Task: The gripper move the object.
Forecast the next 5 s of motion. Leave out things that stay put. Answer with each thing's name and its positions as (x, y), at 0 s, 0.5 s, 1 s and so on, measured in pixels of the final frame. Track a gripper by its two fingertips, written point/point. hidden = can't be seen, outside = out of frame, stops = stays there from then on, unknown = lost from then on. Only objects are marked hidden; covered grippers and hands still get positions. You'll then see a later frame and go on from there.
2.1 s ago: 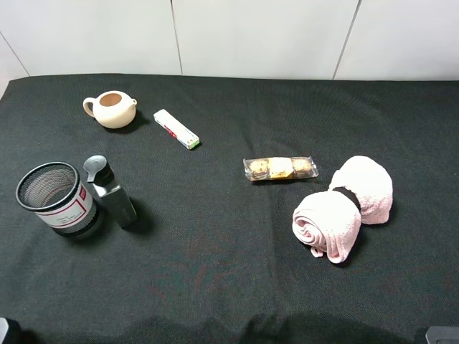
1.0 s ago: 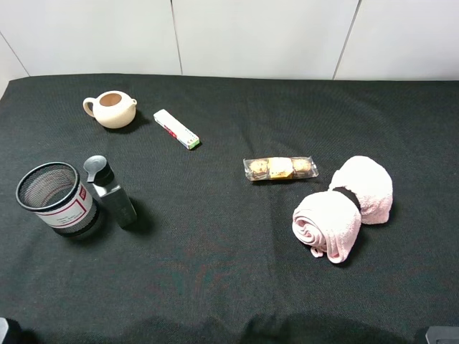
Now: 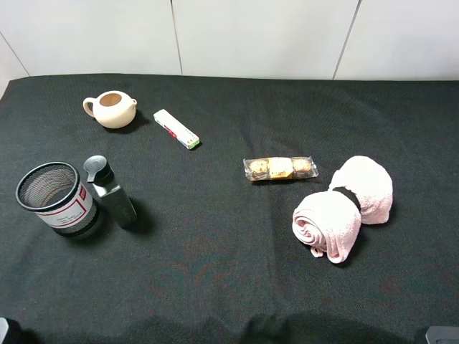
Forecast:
black two-finger gripper: outside outside outside outside (438, 98)/(458, 136) (406, 133)/(458, 170) (380, 144)/(453, 182) (368, 149)/(437, 188) (354, 158)/(418, 193) (344, 163)/(407, 196) (342, 167)/(404, 198)

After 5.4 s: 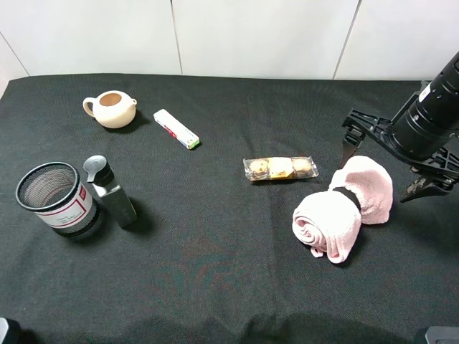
black two-finger gripper: (339, 170)/(401, 201) (336, 175)/(397, 205) (332, 181)/(392, 210) (326, 187)/(383, 214) (320, 192)/(376, 219) (317, 195)/(371, 220) (316, 196)/(371, 221) (316, 197)/(372, 222) (317, 198)/(372, 222) (317, 199)/(371, 223) (322, 199)/(367, 220)

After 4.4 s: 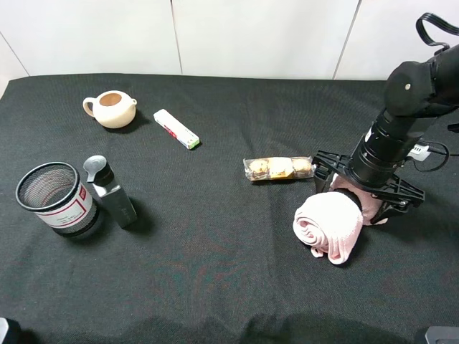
rolled pink towel with black band: (344, 209) (344, 208) (345, 208) (346, 208) (346, 208) (348, 207) (354, 193) (367, 159) (378, 131) (388, 103) (389, 88)
black two-finger gripper: (317, 199)/(372, 223) (321, 199)/(368, 221) (334, 202)/(360, 216) (335, 203)/(361, 216) (337, 203)/(362, 215) (338, 202)/(365, 213) (338, 189)/(373, 197) (346, 158)/(388, 160) (353, 133)/(398, 131) (359, 108)/(407, 102) (357, 94)/(407, 87)

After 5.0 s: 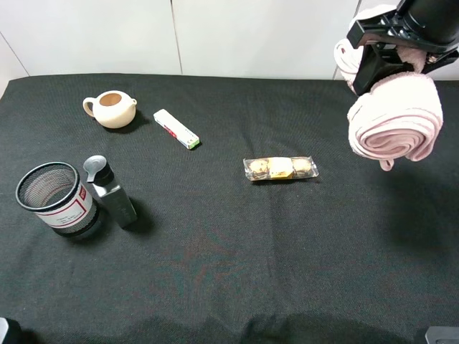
rolled pink towel with black band: (389, 88) (368, 79) (327, 62) (308, 65) (295, 72) (293, 86) (291, 100) (291, 109) (290, 113) (289, 117) (289, 119)
black two-finger gripper: (357, 94)/(407, 87) (339, 84)/(387, 77) (303, 64)/(344, 56) (287, 69)/(323, 60) (276, 78)/(309, 68) (275, 92)/(304, 82) (274, 105)/(301, 95) (273, 114)/(300, 104) (273, 118)/(300, 108) (273, 123)/(299, 112) (272, 125)/(298, 114)

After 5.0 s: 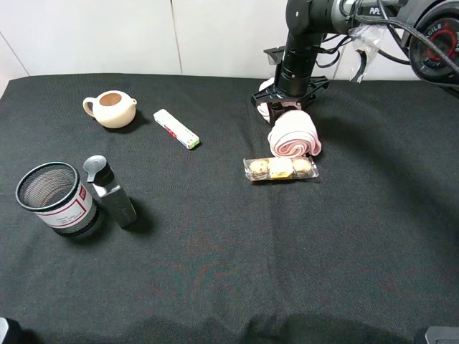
black two-finger gripper: (272, 125)/(298, 114) (272, 125)/(298, 114) (267, 132)/(302, 115) (262, 135)/(304, 114) (259, 123)/(303, 108) (262, 98)/(305, 90) (275, 49)/(324, 38) (336, 8)/(397, 0) outside outside outside

